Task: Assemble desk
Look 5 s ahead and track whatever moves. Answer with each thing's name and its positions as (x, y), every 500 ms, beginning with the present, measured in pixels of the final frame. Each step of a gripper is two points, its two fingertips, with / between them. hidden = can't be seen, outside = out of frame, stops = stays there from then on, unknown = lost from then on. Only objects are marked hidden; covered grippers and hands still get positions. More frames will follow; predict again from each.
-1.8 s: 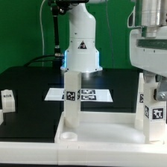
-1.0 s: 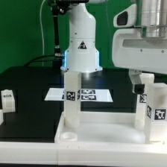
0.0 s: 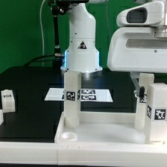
gripper: (144, 97)/outside (149, 97)/outside (153, 97)/outside (151, 97)/outside (153, 97)/(163, 101) (147, 95)/outside (140, 96)/outside (139, 97)/outside (141, 96)/outside (150, 96)/(166, 97) (149, 96)/(166, 99)

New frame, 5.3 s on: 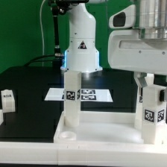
gripper: (149, 97)/(164, 100) (148, 96)/(158, 100) (145, 94)/(163, 102) (139, 95)/outside (139, 96)/outside (139, 98)/outside (148, 98)/(164, 99) (148, 98)/(165, 99) (148, 98)/(164, 100) (151, 97)/(162, 101) (149, 96)/(164, 103)

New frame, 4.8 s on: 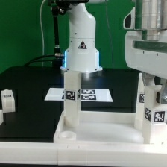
white desk leg: (155, 115) (156, 115) (156, 115) (156, 115) (156, 115) (156, 115) (153, 114) (141, 114) (143, 112) stops
white desk top with two attached legs: (112, 127) (112, 127) (112, 127) (112, 127) (112, 127) (111, 127) (109, 125) (103, 122) (101, 124) stops
gripper: (153, 97)/(162, 101) (143, 96)/outside (139, 97)/outside (143, 99)/outside (143, 99)/outside (150, 100)/outside (150, 99)/(166, 100) (135, 98)/(152, 100) (122, 96)/(155, 103) (101, 64)/(135, 66) (74, 63)/(108, 66)

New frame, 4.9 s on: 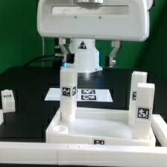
gripper: (73, 63)/(106, 66) (63, 66)/(97, 70) (17, 77)/(50, 81) outside/(23, 81) outside/(6, 89) outside/(10, 94) outside/(15, 96) outside/(15, 101) outside/(13, 98) outside/(14, 97) outside/(21, 98)

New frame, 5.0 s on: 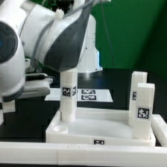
white desk leg: (8, 101) hidden hidden hidden hidden (11, 78) (12, 78) (15, 79) (18, 79) (21, 79) (31, 80)
gripper: outside/(21, 98) outside/(20, 101) outside/(22, 102) (1, 104)/(17, 102) (2, 102)/(14, 101) (3, 79)/(14, 78) (2, 80)/(14, 79) (10, 77)/(22, 77) (8, 75)/(21, 75) (12, 66)/(26, 67) (23, 61)/(38, 61)

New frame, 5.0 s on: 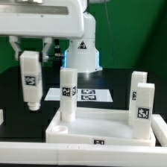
white desk leg: (144, 112) (144, 112) (144, 112) (144, 112) (144, 112) (144, 112) (144, 112) (142, 112) (138, 112) stops
white desk leg: (31, 80) (38, 80) (53, 86) (56, 89) (59, 91) (60, 96) (61, 99) (61, 103) (58, 103) (57, 104) (57, 104)
white desk top with two attached legs: (102, 124) (102, 124) (102, 124) (102, 124) (102, 124) (102, 124) (102, 124) (101, 124) (97, 124) stops
gripper: (23, 61)/(38, 61) (32, 60)/(47, 61) (45, 64)/(62, 64) (47, 67)/(63, 68) (52, 68)/(68, 69) (53, 73)/(69, 74) (55, 76)/(71, 77) (55, 81)/(71, 82) (53, 81)/(68, 83) (47, 81)/(72, 84) (39, 80)/(73, 83)

